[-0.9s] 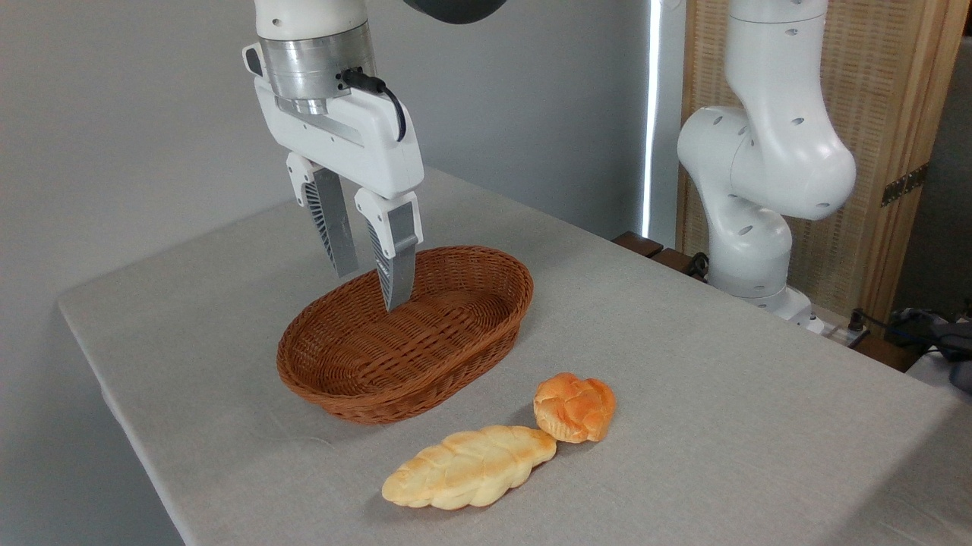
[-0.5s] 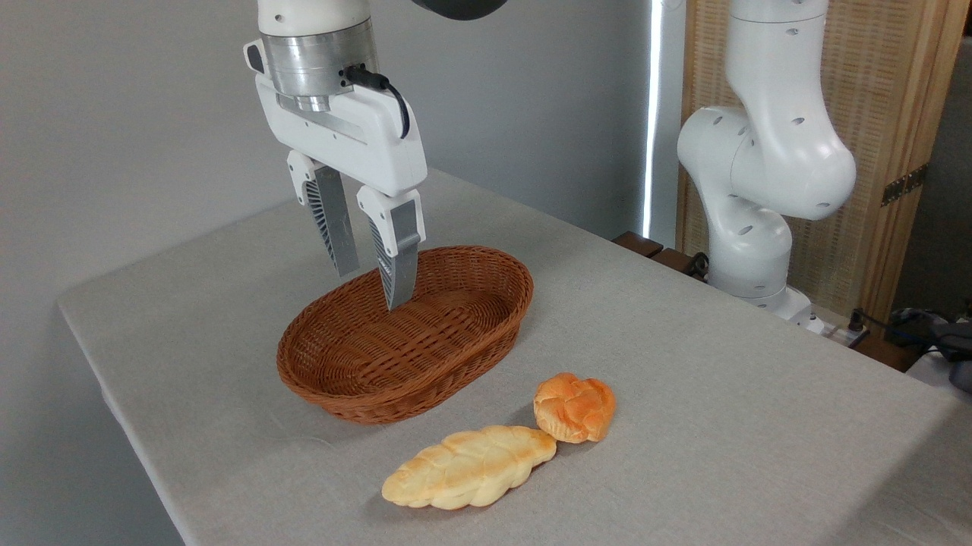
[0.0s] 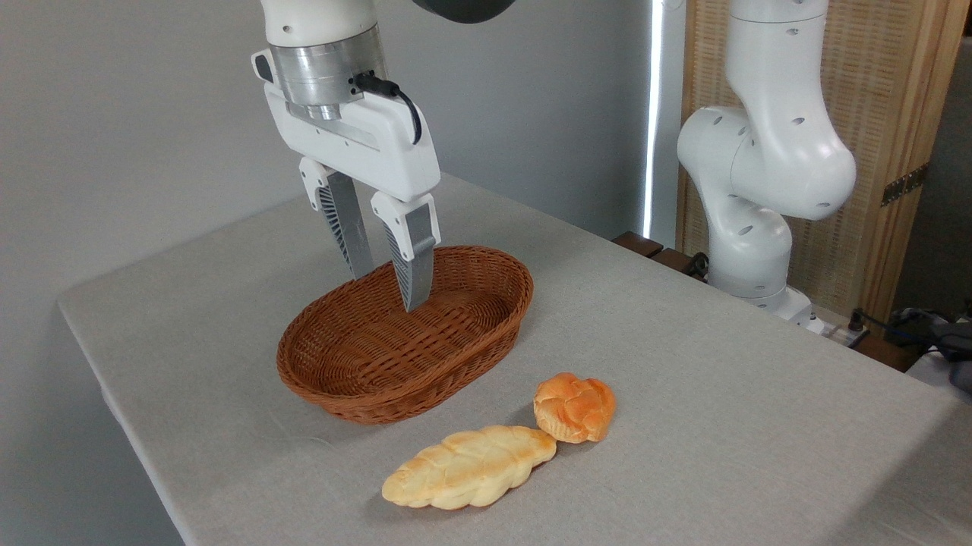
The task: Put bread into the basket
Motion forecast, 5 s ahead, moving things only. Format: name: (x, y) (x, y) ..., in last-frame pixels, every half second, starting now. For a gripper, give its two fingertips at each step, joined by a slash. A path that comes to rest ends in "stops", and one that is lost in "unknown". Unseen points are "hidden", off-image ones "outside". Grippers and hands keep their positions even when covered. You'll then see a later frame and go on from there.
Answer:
round orange bread roll: (574, 408) (574, 408) (574, 408) (574, 408) (576, 412) (579, 416) (564, 399) (527, 359) (491, 318) (389, 306) (354, 335)
robot gripper: (363, 276)/(416, 309) (448, 285)/(497, 326) (507, 333)/(555, 380) (547, 361)/(591, 411) (560, 375)/(598, 425) (562, 384)/(595, 432) (549, 372)/(580, 411) (514, 334)/(544, 366) (478, 296)/(509, 320) (378, 288)/(404, 305) (340, 317)/(369, 335)

